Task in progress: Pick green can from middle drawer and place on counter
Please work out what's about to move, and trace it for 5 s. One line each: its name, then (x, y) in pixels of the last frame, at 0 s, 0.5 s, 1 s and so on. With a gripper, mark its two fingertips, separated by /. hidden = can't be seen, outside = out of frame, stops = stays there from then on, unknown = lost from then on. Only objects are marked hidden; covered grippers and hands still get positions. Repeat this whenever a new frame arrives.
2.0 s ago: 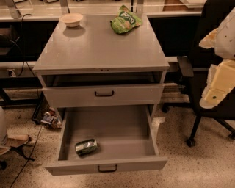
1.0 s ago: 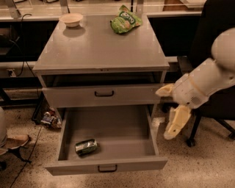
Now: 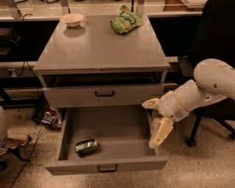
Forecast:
robot gripper: (142, 105)/(152, 147) (124, 114)/(132, 154) (106, 117)/(111, 156) (98, 117)/(102, 155) (95, 117)/(98, 155) (93, 118)/(96, 154) (89, 119)/(93, 154) (84, 123)/(89, 155) (80, 127)/(85, 156) (78, 132)/(82, 157) (78, 136)/(81, 156)

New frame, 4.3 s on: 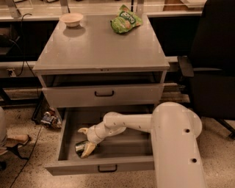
green can: (86, 147) (85, 147) (85, 147) (87, 145) (94, 137) (102, 130) (112, 124) (124, 115) (128, 110) (132, 105) (142, 94)
robot gripper: (78, 131)/(82, 157) (78, 135)/(81, 156) (78, 139)/(80, 155) (80, 139)/(82, 152) (88, 132)/(90, 145) (95, 125)/(98, 138) (106, 117)/(108, 131) (118, 108)/(119, 123) (122, 102)/(123, 118) (126, 97)/(127, 113) (137, 85)/(136, 102)

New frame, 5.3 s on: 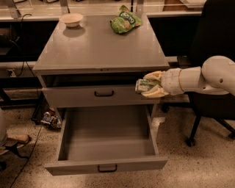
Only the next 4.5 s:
green can: (148, 86) (152, 83) (161, 72) (158, 56) (145, 47) (133, 44) (126, 44) (124, 46) (121, 47) (119, 47)
robot gripper: (144, 77)/(142, 94) (147, 74)/(145, 90) (157, 62)/(155, 80) (153, 46)/(151, 63) (139, 37)/(137, 53) (126, 35)/(125, 49) (119, 36)/(118, 50) (117, 37)/(117, 51) (117, 34)/(118, 55) (119, 30)/(119, 60)

